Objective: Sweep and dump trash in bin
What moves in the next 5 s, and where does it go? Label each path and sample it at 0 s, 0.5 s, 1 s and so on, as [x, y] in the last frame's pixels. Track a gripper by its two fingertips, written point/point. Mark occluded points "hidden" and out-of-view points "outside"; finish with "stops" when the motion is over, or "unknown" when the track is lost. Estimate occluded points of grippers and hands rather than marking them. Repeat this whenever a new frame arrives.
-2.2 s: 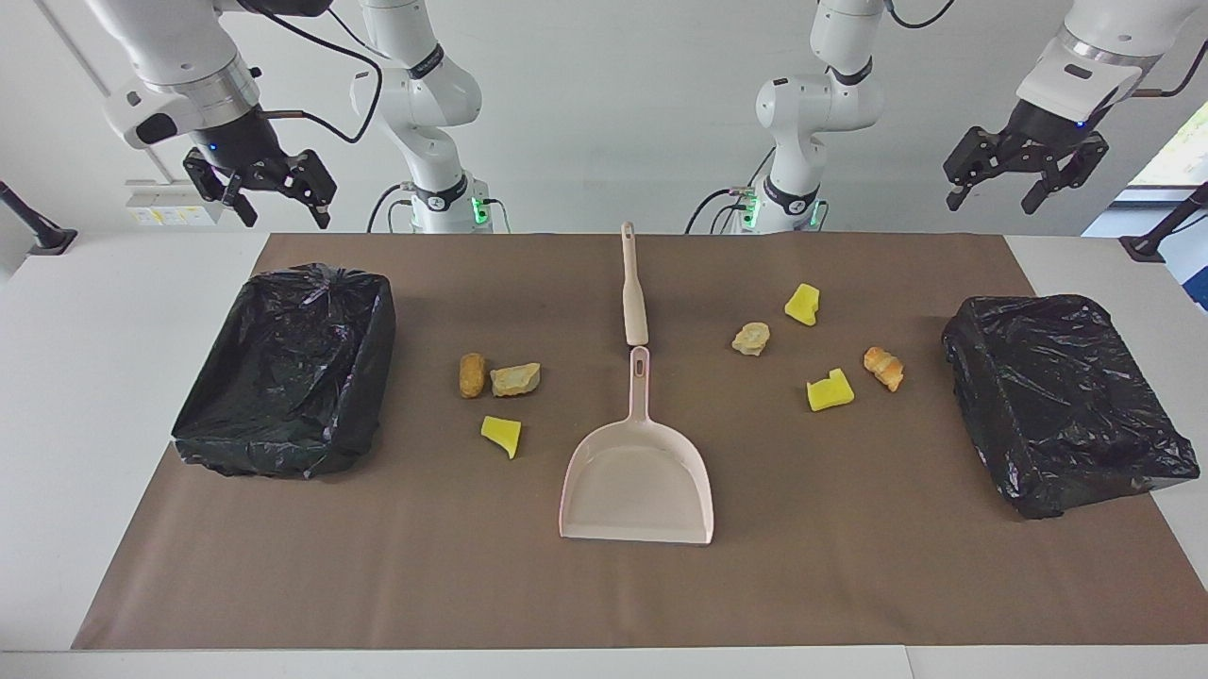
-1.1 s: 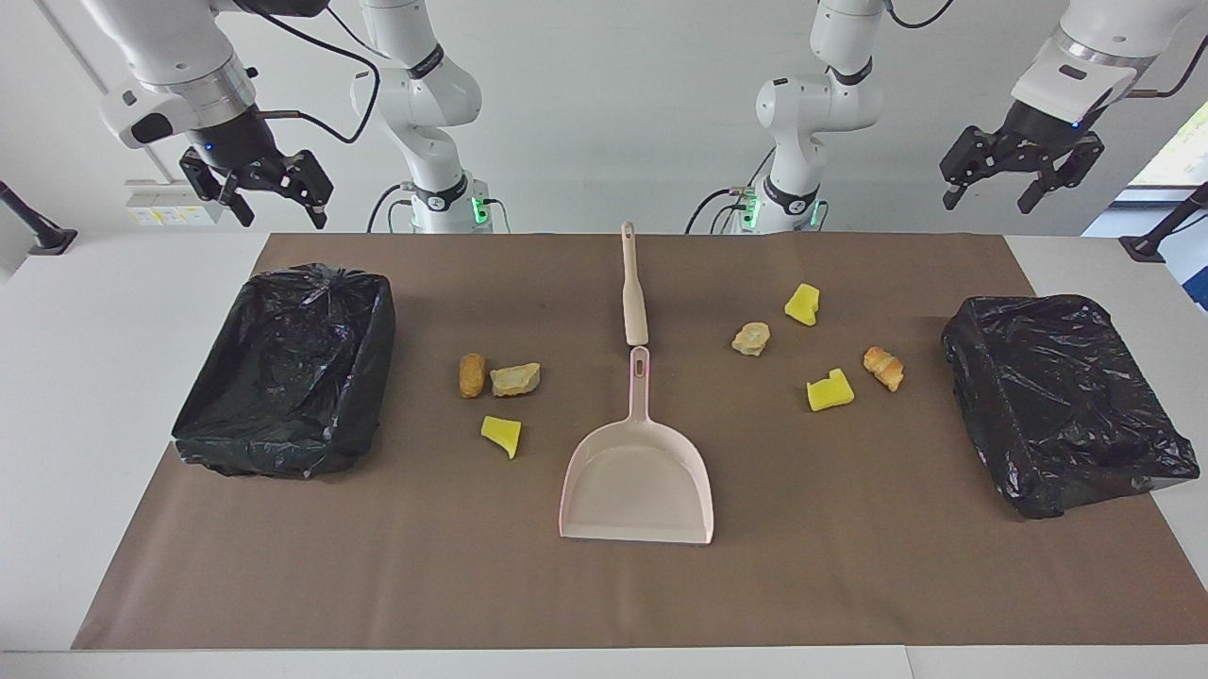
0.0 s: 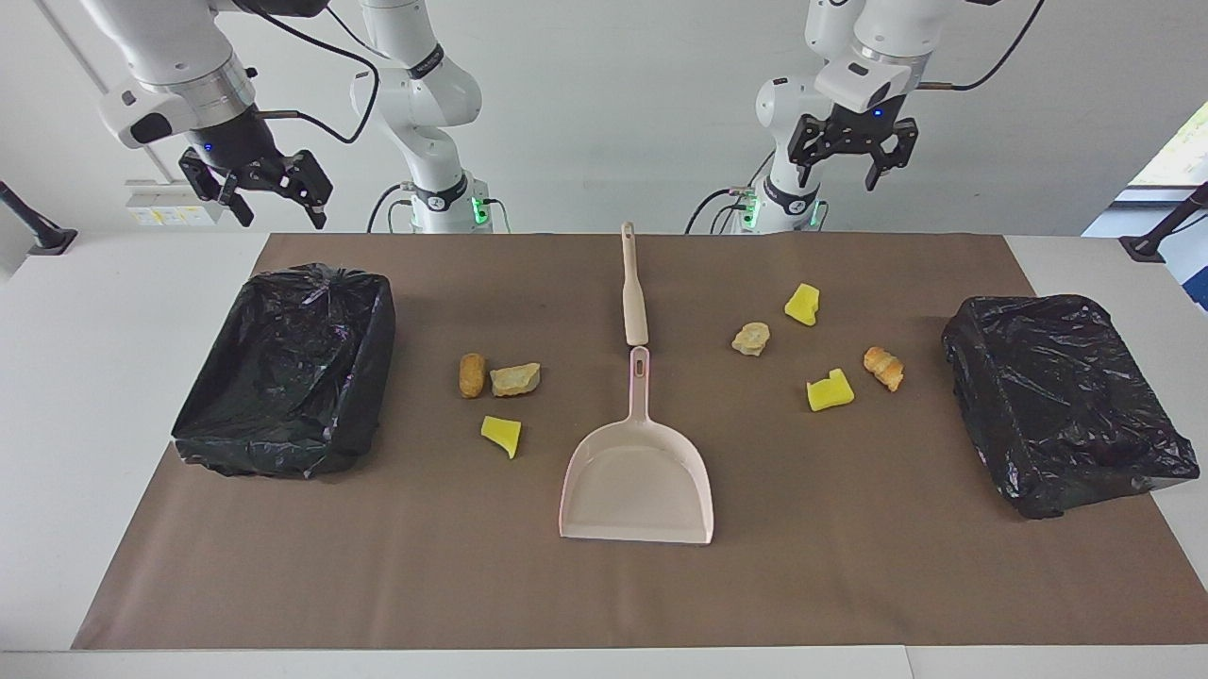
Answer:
beige hand brush: [632, 294] [632, 294] [632, 294] [632, 294] [629, 296] [648, 295] [686, 289] [707, 276] [744, 272] [782, 287] [821, 329]
yellow sponge chunk: [802, 304] [802, 304] [802, 304] [802, 304] [802, 304] [802, 304] [802, 304] [802, 304] [802, 304] [811, 313] [838, 340]
robot's left gripper: [694, 215]/[748, 216] [639, 233]/[688, 236] [614, 248]/[658, 252] [613, 254]/[651, 259] [625, 257]/[638, 258] [630, 252]/[643, 253] [703, 230]/[716, 234] [748, 220]/[761, 226] [800, 226]/[811, 234] [823, 261]/[833, 270] [859, 301]/[870, 310]
robot's right gripper: [252, 222]/[319, 225] [251, 222]/[318, 225] [258, 225]/[325, 227] [320, 260]/[386, 264] [403, 331]/[465, 333] [509, 367]/[566, 377] [583, 401]/[637, 411] [604, 393]/[659, 394] [605, 384]/[652, 381] [625, 382]/[642, 381] [617, 385]/[634, 379]

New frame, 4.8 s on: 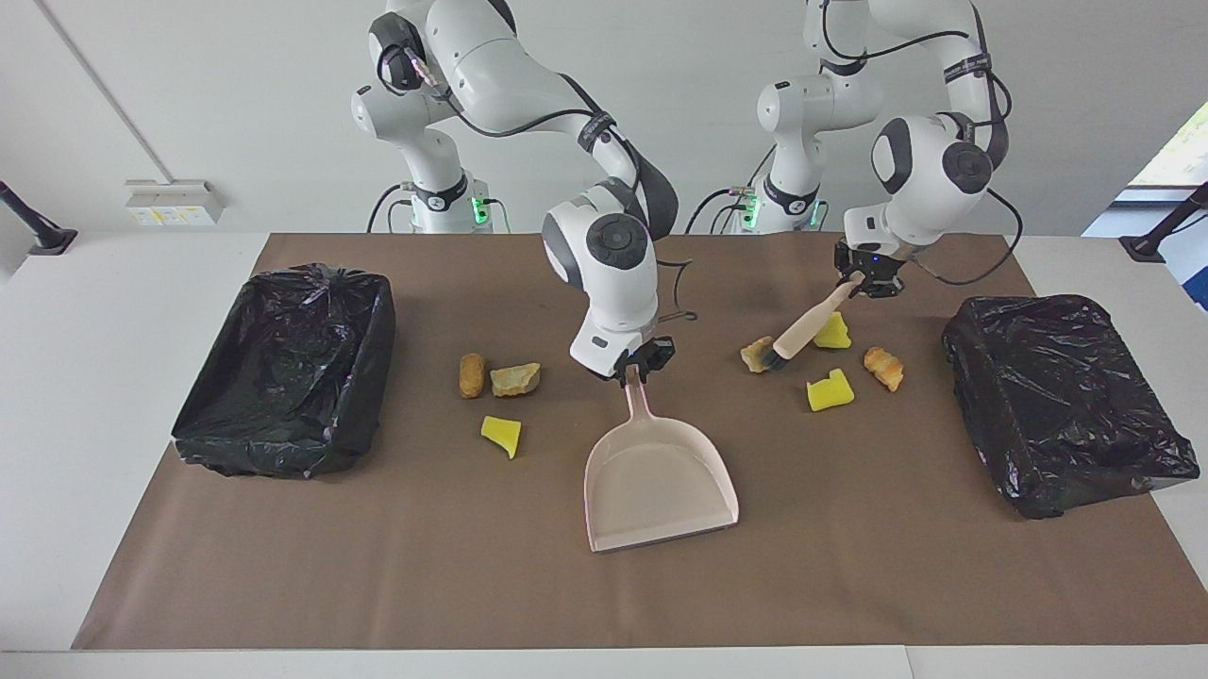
pink dustpan: [657, 473] [660, 458] [646, 375] [639, 340] stops
beige hand brush: [813, 321] [839, 343] [884, 352] [927, 346] [893, 352] [857, 358] [769, 356] [707, 347] [691, 325] [704, 316] [736, 304]
yellow sponge chunk: [830, 332] [847, 354] [838, 358] [840, 358] [829, 358] [803, 362] [721, 363] [665, 357] [645, 350] stops
notched yellow sponge piece: [829, 390] [829, 390] [829, 390] [829, 390] [827, 392] [816, 396] [748, 405] [700, 403] [681, 392] stops
pale bread lump: [759, 353] [754, 348] [750, 345] [751, 347] [751, 347] [751, 347] [720, 333] [705, 320] stops
small croissant: [883, 368] [883, 368] [883, 368] [883, 368] [869, 364] [836, 362] [750, 360] [695, 355] [679, 349] stops
robot's left gripper: [841, 286]/[852, 295] [877, 312]/[889, 321] [889, 295]/[904, 299] [908, 298]/[923, 296] [873, 304]/[887, 302] [818, 305]/[832, 304] [737, 315]/[750, 313] [667, 300]/[681, 298] [663, 273]/[676, 272] [706, 251]/[719, 250] [719, 247]/[732, 244]
robot's right gripper: [624, 384]/[641, 380] [586, 356]/[602, 345] [560, 335]/[568, 320] [557, 319]/[560, 304] [558, 309]/[562, 295] [559, 317]/[564, 303] stops

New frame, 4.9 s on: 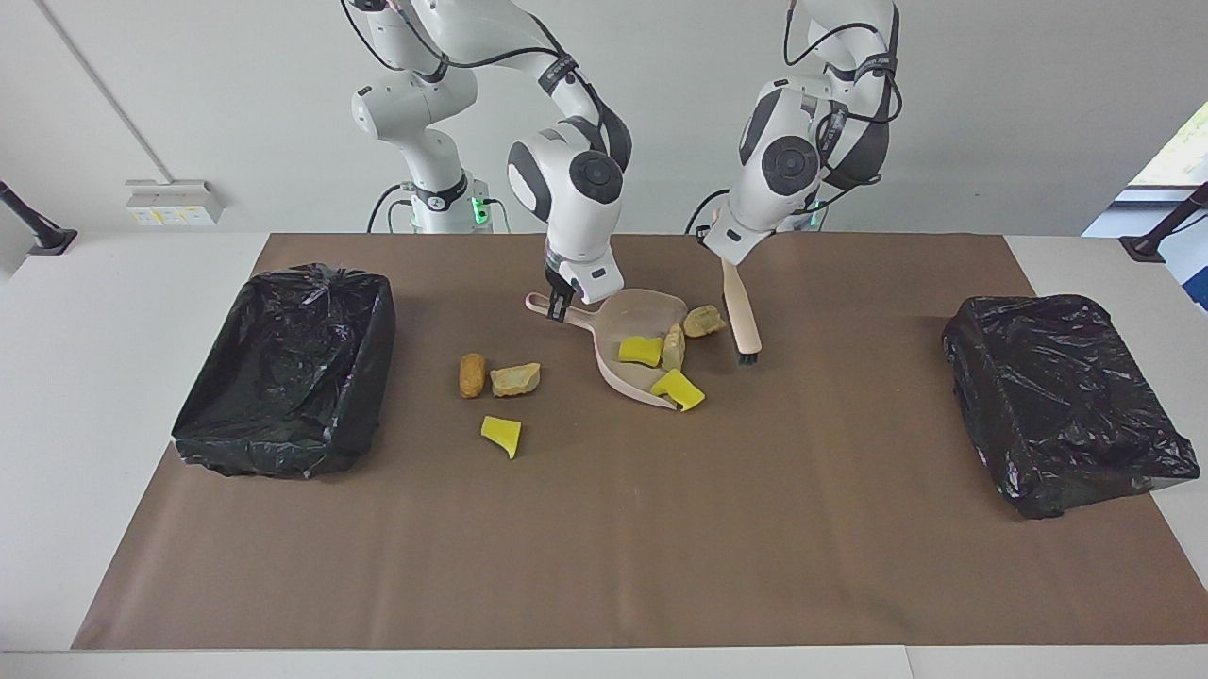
beige hand brush: [738, 306] [726, 298] [688, 293] [680, 304] [716, 347] [718, 373] [686, 344] [674, 333] [690, 311] [729, 292] [718, 271]
yellow sponge chunk: [640, 349] [638, 347] [627, 354] [619, 358] [618, 359] [617, 359] [614, 349] [614, 351] [616, 355] [616, 357] [591, 362]
notched yellow sponge piece: [678, 389] [676, 387] [679, 391] [681, 394] [680, 396] [675, 396] [652, 358] [639, 349] [651, 364] [654, 371] [632, 378]
pale bread lump: [704, 321] [700, 321] [666, 325] [646, 328] [653, 330] [655, 333] [652, 322] [651, 317] [653, 321] [652, 323] [633, 327]
small croissant: [674, 347] [672, 345] [660, 357] [653, 364] [652, 365] [650, 365] [634, 338] [625, 327] [626, 329] [626, 331] [605, 335]
robot's left gripper: [724, 247]/[737, 244] [695, 252]/[707, 250] [640, 243]/[652, 242] [658, 257]/[670, 256] [716, 295]/[729, 297] [726, 322]/[739, 327] [703, 279]/[715, 285] [692, 279]/[705, 285] [684, 252]/[698, 257] [733, 231]/[747, 232] [692, 219]/[705, 218]
robot's right gripper: [553, 321]/[557, 307] [553, 321]/[556, 307] [552, 321]/[556, 307] [552, 321]/[556, 307] [553, 319]/[558, 306] [554, 318]/[558, 305] [553, 318]/[558, 305] [553, 318]/[558, 305] [554, 318]/[558, 305] [553, 318]/[558, 305] [529, 314]/[536, 301]

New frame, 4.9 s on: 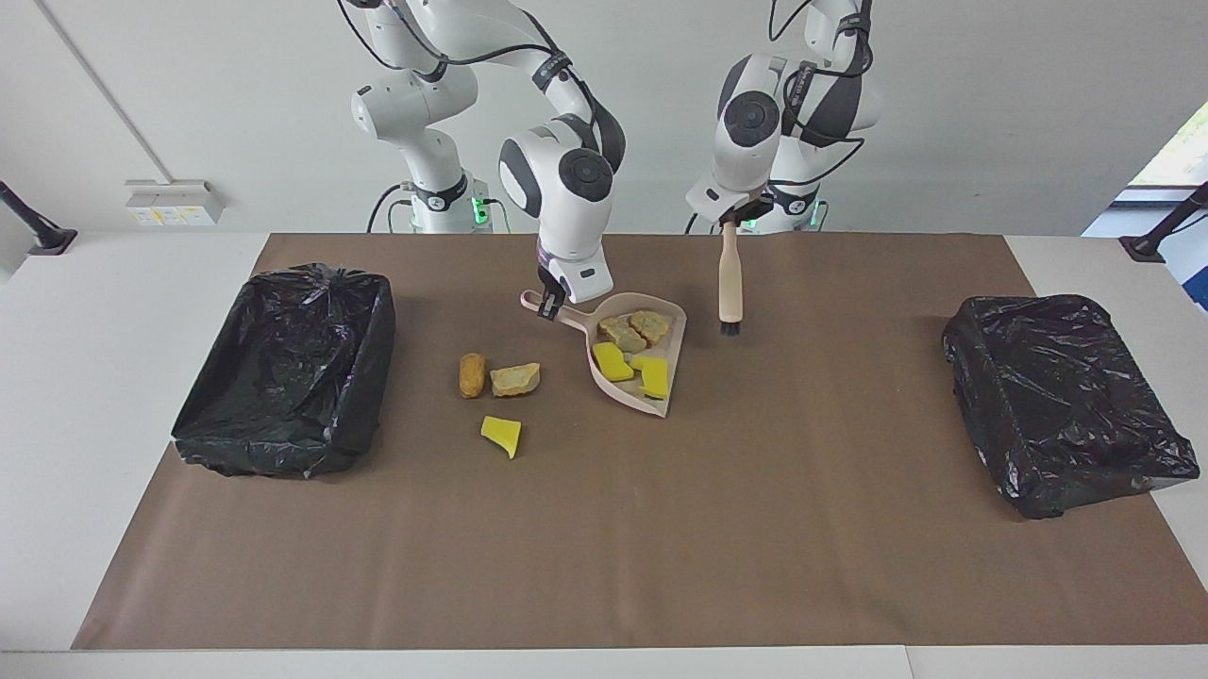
pink dustpan: [627, 345] [531, 352] [347, 329] [217, 315] [199, 319] [191, 317] [175, 312] [189, 299] [271, 303] [425, 350] [589, 411]
beige hand brush: [729, 275] [677, 253] [673, 261] stops
yellow sponge chunk: [611, 360] [506, 367] [321, 344] [193, 330] [193, 337] [231, 359] [263, 387] stops
notched yellow sponge piece: [651, 375] [549, 386] [370, 357] [246, 338] [248, 338] [275, 349] [291, 366] stops
pale bread lump: [649, 326] [563, 331] [390, 307] [265, 291] [250, 292] [269, 303] [285, 321] [285, 321] hidden [285, 321] [285, 321]
small croissant: [623, 334] [529, 337] [349, 312] [222, 297] [216, 303] [249, 316] [268, 332] stops
robot's left gripper: [702, 218]/[715, 218] [666, 210]/[679, 210] [659, 218]/[671, 219] [659, 222]/[671, 222] [655, 226]/[683, 226] [698, 248]/[744, 249] [737, 246]/[790, 248] [850, 228]/[911, 232] [905, 227]/[973, 228] [925, 219]/[995, 220] [928, 217]/[999, 218]
robot's right gripper: [536, 315]/[543, 302] [434, 311]/[445, 297] [235, 292]/[250, 277] [103, 259]/[118, 244] [82, 273]/[96, 257] [67, 270]/[79, 254] [50, 265]/[61, 247] [33, 224]/[46, 207] [199, 256]/[214, 241] [412, 284]/[430, 275] [588, 334]/[606, 331]

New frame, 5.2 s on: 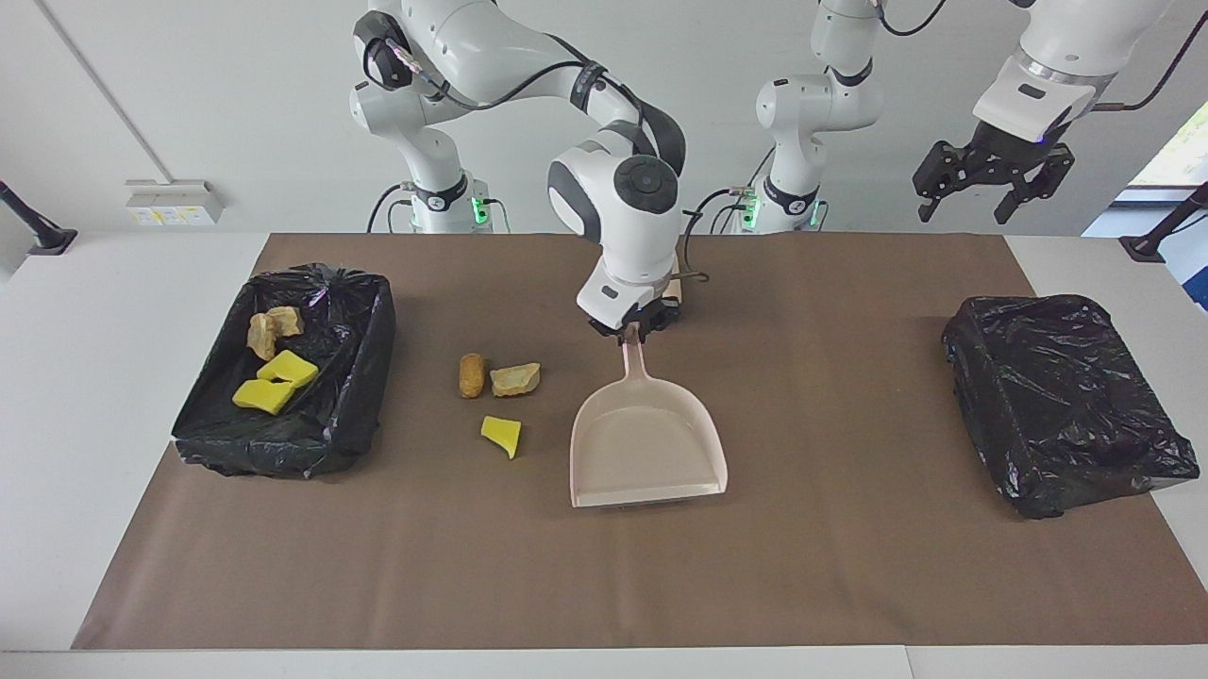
pink dustpan: [646, 434] [687, 440] [695, 447] [695, 449] [695, 449] [695, 449] [695, 449] [695, 449] [693, 456] [697, 460] [707, 438]
robot's left gripper: [928, 217]/[999, 218] [926, 214]/[997, 215] [923, 212]/[994, 214] [920, 211]/[991, 213] [900, 222]/[971, 226] [791, 305]/[854, 309] [712, 355]/[769, 356] [667, 372]/[717, 376] [678, 382]/[709, 385] [701, 387]/[718, 389] [743, 359]/[759, 367]
robot's right gripper: [637, 345]/[655, 344] [670, 350]/[688, 349] [678, 363]/[696, 362] [676, 366]/[700, 364] [647, 317]/[700, 313] [643, 227]/[692, 220] [638, 192]/[681, 189] [646, 218]/[688, 214] [649, 223]/[689, 220] [659, 226]/[679, 224] [662, 231]/[674, 231]

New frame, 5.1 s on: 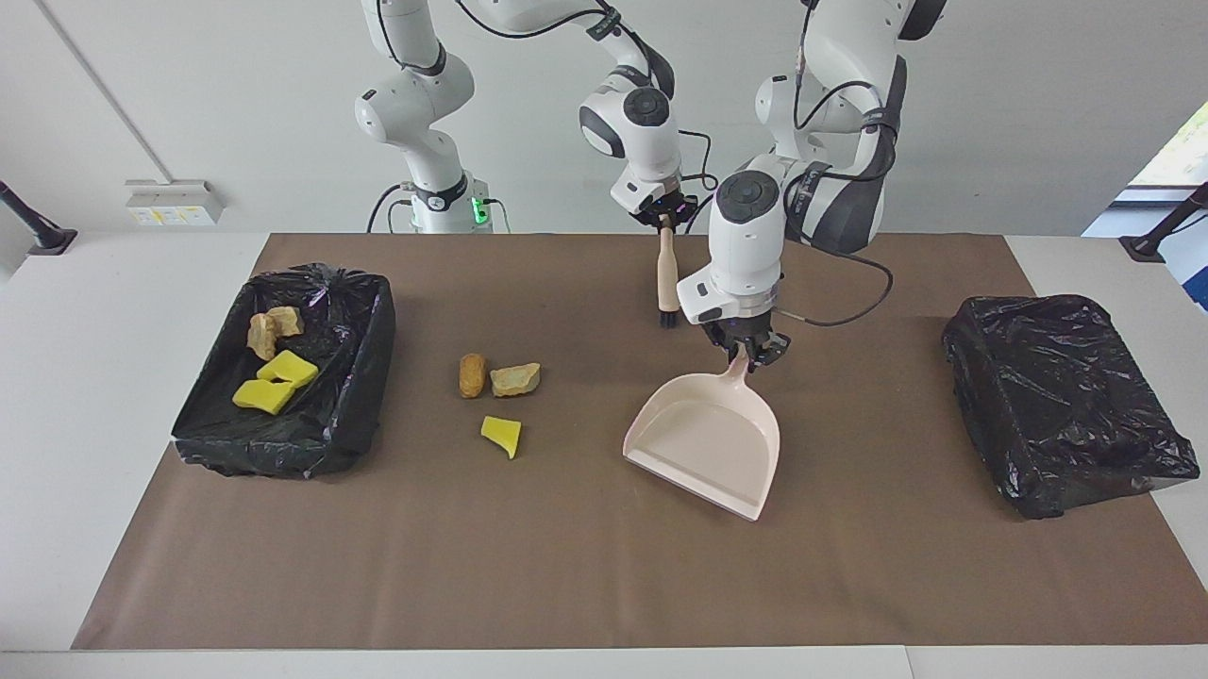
pink dustpan: [710, 432] [683, 413] [658, 403] [644, 396] [644, 391] [645, 386] [657, 378] stops
beige hand brush: [666, 272] [631, 245] [567, 258] [460, 329] [483, 346] [509, 359] [558, 344] [549, 337] [524, 350] [571, 346] [602, 336]
brown oval nugget: [472, 373] [472, 373] [472, 373] [474, 374] [501, 376] [531, 379] [579, 373] [587, 372] [582, 372] [605, 363] [630, 353]
tan bread chunk: [515, 379] [515, 379] [515, 379] [517, 379] [540, 384] [565, 388] [612, 387] [619, 387] [621, 388] [637, 392] [653, 394]
yellow sponge wedge: [502, 436] [502, 436] [502, 436] [503, 436] [515, 440] [528, 443] [538, 445] [540, 445] [541, 444] [544, 434] [547, 422]
robot's left gripper: [747, 359]/[762, 369] [745, 374]/[752, 387] [716, 375]/[721, 390] [708, 372]/[712, 386] [709, 371]/[713, 384] [712, 364]/[716, 378] [723, 351]/[727, 365] stops
robot's right gripper: [661, 230]/[673, 229] [622, 198]/[634, 198] [525, 227]/[539, 227] [448, 276]/[462, 277] [440, 300]/[454, 301] [515, 307]/[529, 306] [560, 295]/[572, 293] [560, 271]/[572, 267] [491, 307]/[505, 303] [570, 291]/[582, 287] [567, 286]/[579, 281]

